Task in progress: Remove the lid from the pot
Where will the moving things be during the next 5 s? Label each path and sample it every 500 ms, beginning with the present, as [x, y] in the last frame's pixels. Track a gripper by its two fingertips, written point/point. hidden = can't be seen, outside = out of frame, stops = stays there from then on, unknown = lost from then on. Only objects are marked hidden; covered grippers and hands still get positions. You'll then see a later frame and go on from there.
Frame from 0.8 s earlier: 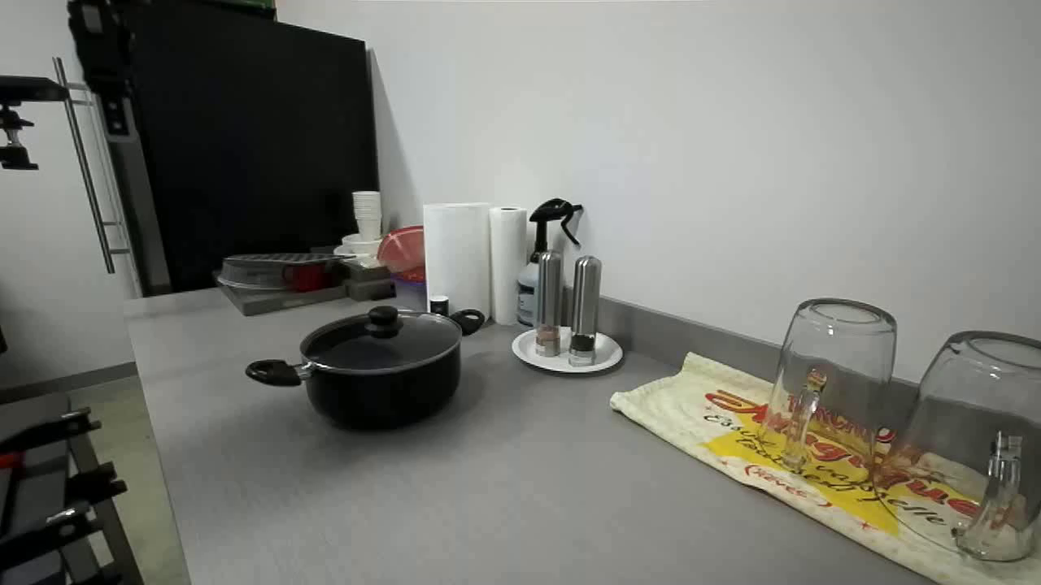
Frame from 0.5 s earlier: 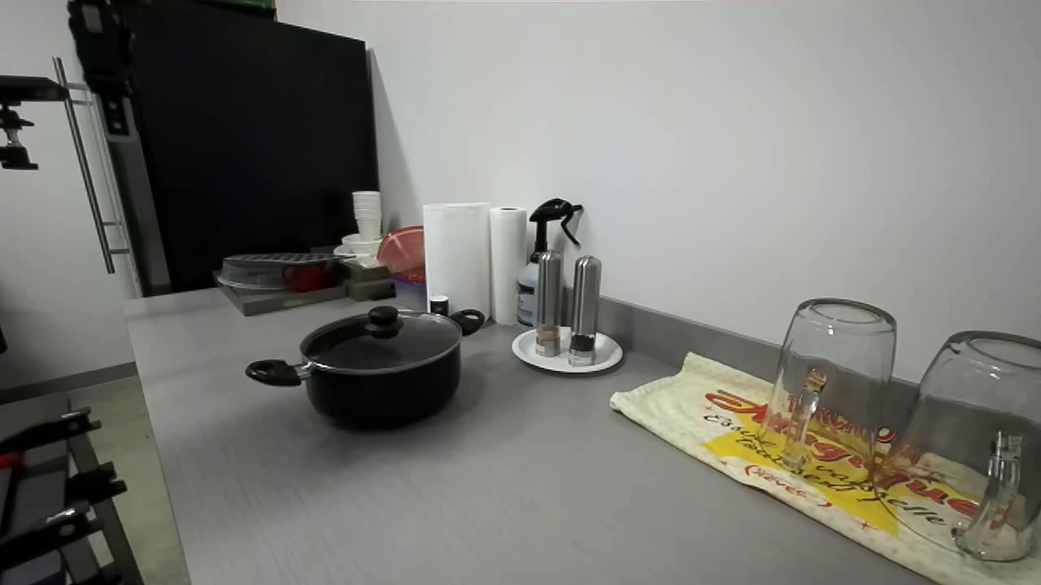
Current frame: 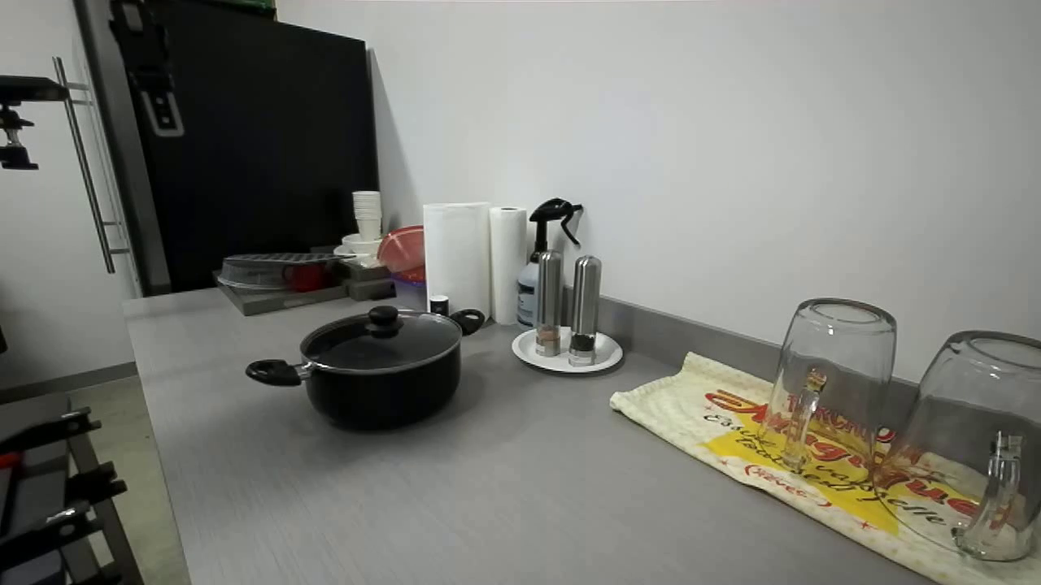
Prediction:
gripper: [174, 132]/[174, 125] [297, 133]/[283, 130] [355, 181]/[339, 180] [393, 229]/[381, 229] [373, 264]/[365, 260] [368, 279]/[361, 274] [379, 273]/[372, 267] [386, 291]/[379, 283] [378, 303]/[372, 294] [386, 300]/[380, 291] [390, 313]/[384, 303]

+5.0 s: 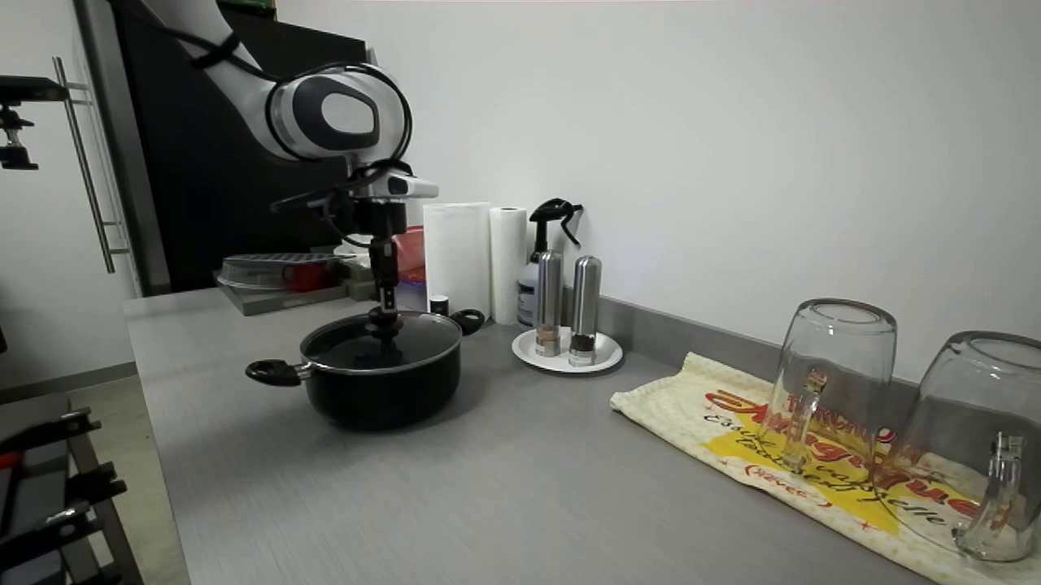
glass pot lid with black knob: [381, 340] [381, 340] [386, 332] [398, 268] [382, 217] [324, 222] [278, 251] [257, 298] [248, 327] [245, 345] [250, 347]
gripper: [390, 313]/[384, 303] [387, 322]/[384, 315] [388, 319]/[386, 313] [419, 234]/[415, 231] [390, 190]/[384, 188] [326, 196]/[317, 195] [287, 230]/[274, 229] [267, 277]/[256, 276] [256, 309]/[246, 307] [253, 326]/[249, 323] [260, 329]/[261, 325]

